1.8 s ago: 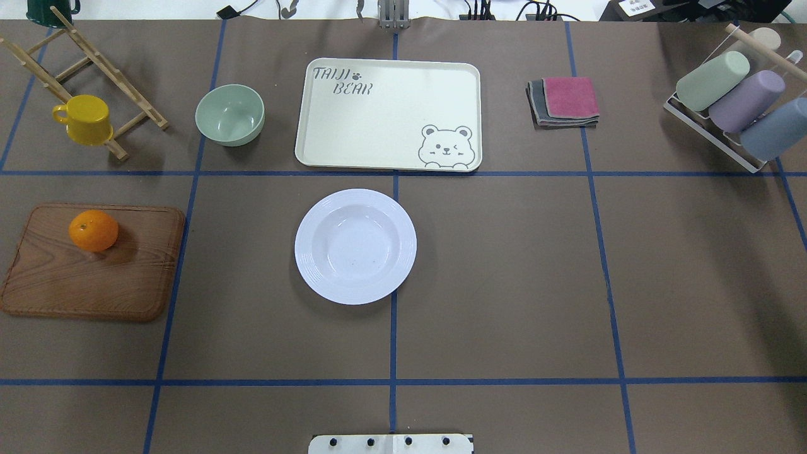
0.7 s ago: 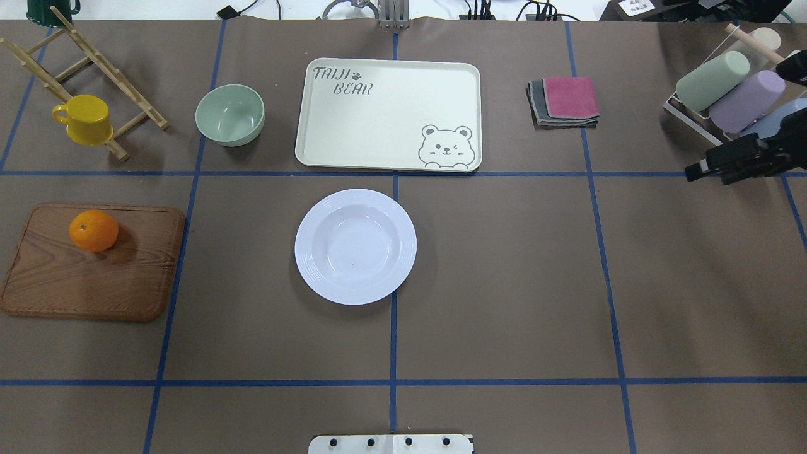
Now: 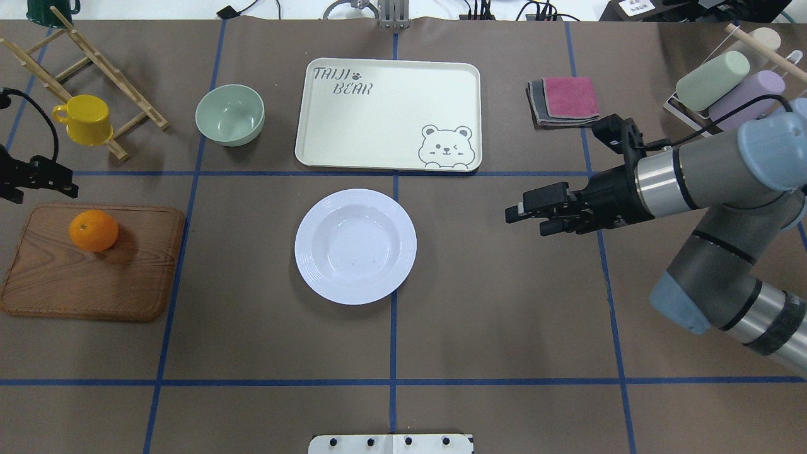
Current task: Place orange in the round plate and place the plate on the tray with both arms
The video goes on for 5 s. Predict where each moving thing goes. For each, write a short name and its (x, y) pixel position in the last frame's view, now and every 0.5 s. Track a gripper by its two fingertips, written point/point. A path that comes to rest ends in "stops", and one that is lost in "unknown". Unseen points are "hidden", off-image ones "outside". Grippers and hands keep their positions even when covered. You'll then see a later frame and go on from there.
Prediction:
orange: (93, 231) (93, 231) (93, 231) (94, 232) (111, 223) (157, 221) (227, 233) (296, 246) (346, 252) (357, 247) (364, 244)
robot's left gripper: (22, 197)/(74, 193) (58, 212)/(106, 206) (66, 221)/(113, 216) (68, 230)/(115, 226) (81, 231)/(122, 226) (153, 211)/(191, 201) (258, 230)/(296, 218) (304, 252)/(342, 239) (323, 259)/(362, 246) (320, 252)/(366, 237) (312, 240)/(359, 223)
robot's right gripper: (504, 218)/(537, 230) (463, 231)/(496, 246) (461, 234)/(494, 248) (459, 235)/(493, 249) (454, 237)/(487, 250) (437, 224)/(467, 237) (409, 228)/(439, 241) (388, 238)/(419, 250) (384, 247)/(415, 259) (377, 251)/(409, 262) (374, 246)/(403, 258)

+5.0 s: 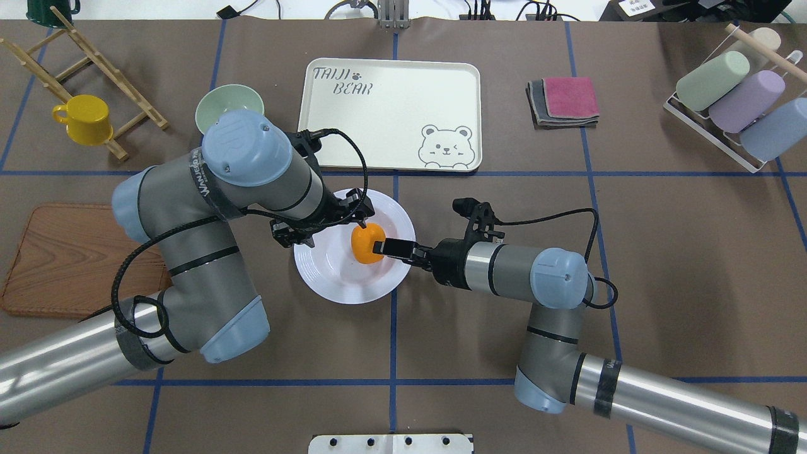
orange: (368, 243) (323, 246) (318, 232) (320, 215) (329, 229) stops
white round plate: (354, 246) (342, 243) (330, 237) (318, 231) stops
robot's left gripper: (313, 240)/(360, 223) (308, 237)/(356, 220) (303, 239)/(350, 222) (292, 229)/(341, 211) (286, 221)/(334, 202) (283, 221)/(331, 202) (283, 222)/(331, 202) (279, 222)/(327, 204) (252, 221)/(301, 207) (235, 220)/(284, 206) (231, 220)/(281, 206)
robot's right gripper: (374, 247)/(403, 258) (371, 240)/(389, 250) (354, 224)/(367, 234) (360, 226)/(361, 227) (360, 226)/(362, 227) (360, 226)/(362, 228) (360, 225)/(364, 229) (362, 224)/(384, 240) (368, 228)/(400, 248) (358, 227)/(391, 247) (346, 233)/(379, 253)

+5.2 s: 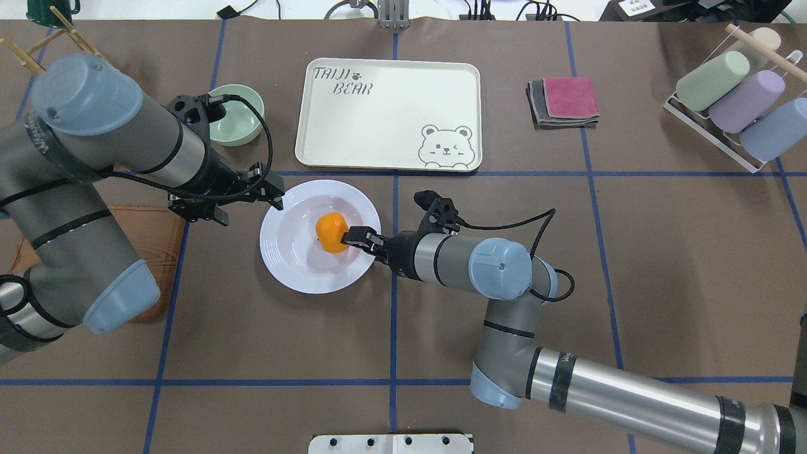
orange: (333, 232) (288, 215) (277, 215) (272, 200) (282, 162) (330, 104) (368, 93) (373, 102) (374, 108) (374, 118) (373, 119)
white round plate: (320, 237) (306, 232) (300, 224) (296, 204) (306, 164) (351, 110) (385, 100) (390, 109) stops
robot's left gripper: (229, 219)/(279, 205) (228, 218)/(278, 204) (225, 214)/(275, 200) (194, 190)/(243, 174) (131, 176)/(181, 168) (77, 162)/(127, 163) (66, 158)/(115, 161) (63, 156)/(113, 159) (62, 155)/(111, 158) (21, 155)/(71, 160) outside
robot's right gripper: (343, 237)/(372, 254) (341, 239)/(353, 247) (342, 241)/(343, 242) (335, 236)/(337, 237) (343, 176)/(344, 177) (391, 122)/(392, 124) (408, 125)/(408, 127) (407, 132)/(412, 141) (410, 132)/(444, 156) (559, 127)/(606, 141) (768, 155)/outside

